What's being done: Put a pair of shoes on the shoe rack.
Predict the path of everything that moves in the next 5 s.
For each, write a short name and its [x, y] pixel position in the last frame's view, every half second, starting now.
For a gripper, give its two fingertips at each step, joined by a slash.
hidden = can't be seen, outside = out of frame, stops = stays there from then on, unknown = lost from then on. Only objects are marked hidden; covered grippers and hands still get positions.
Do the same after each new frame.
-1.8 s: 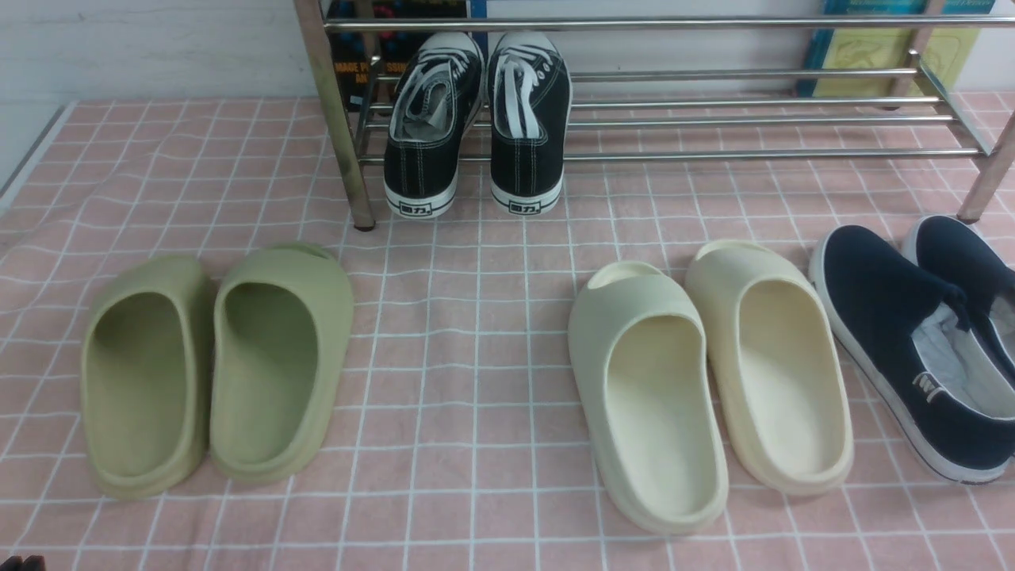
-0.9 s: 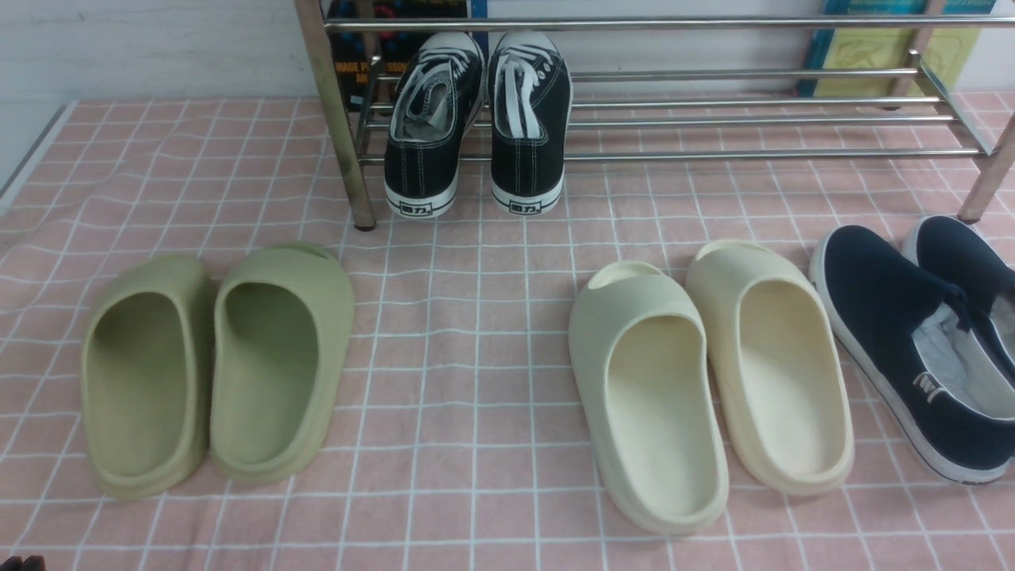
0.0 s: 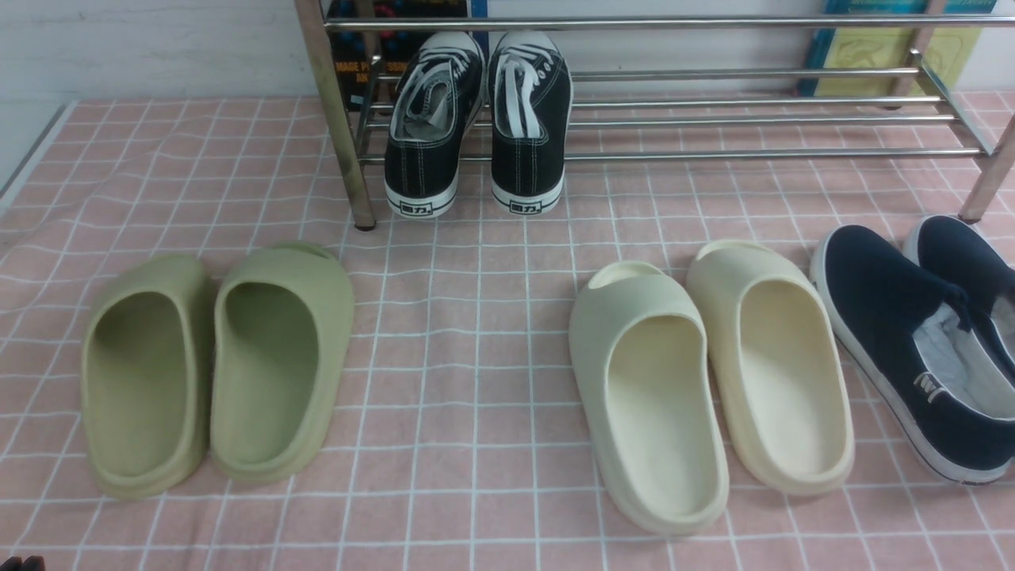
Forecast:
navy slip-on shoe: [925, 352] [925, 352] [925, 352] [898, 252] [866, 164] [813, 127] [780, 98] [778, 112] stops
navy slip-on shoe: [994, 333] [994, 333] [994, 333] [994, 333] [994, 333] [994, 333] [994, 333] [994, 333] [994, 333] [997, 282] [1001, 219]
robot's right gripper: outside outside [950, 387]/[994, 376] [920, 400]/[926, 398] [863, 217]/[868, 215] [791, 179]/[794, 177] [757, 139]/[763, 138] [771, 88]/[825, 77] [990, 274]/outside [988, 389]/outside outside

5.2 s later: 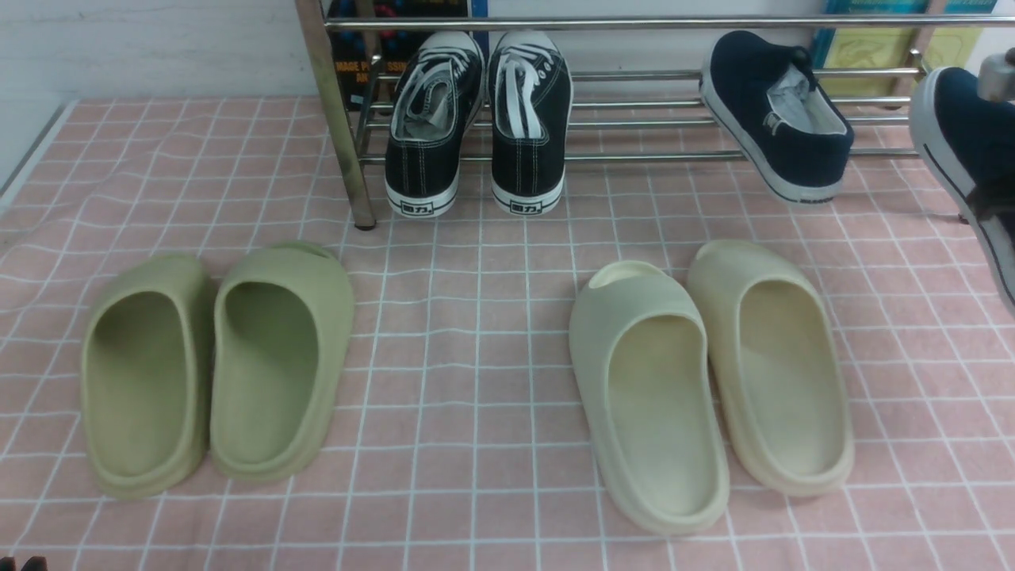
navy slip-on shoe: [1002, 194] [935, 143] [881, 101] [872, 97] [860, 113] stops
robot's right gripper: outside [940, 181]/[944, 180] [870, 139]/[873, 138] [859, 124]/[876, 122] [916, 91]/[951, 86] outside outside outside outside outside outside

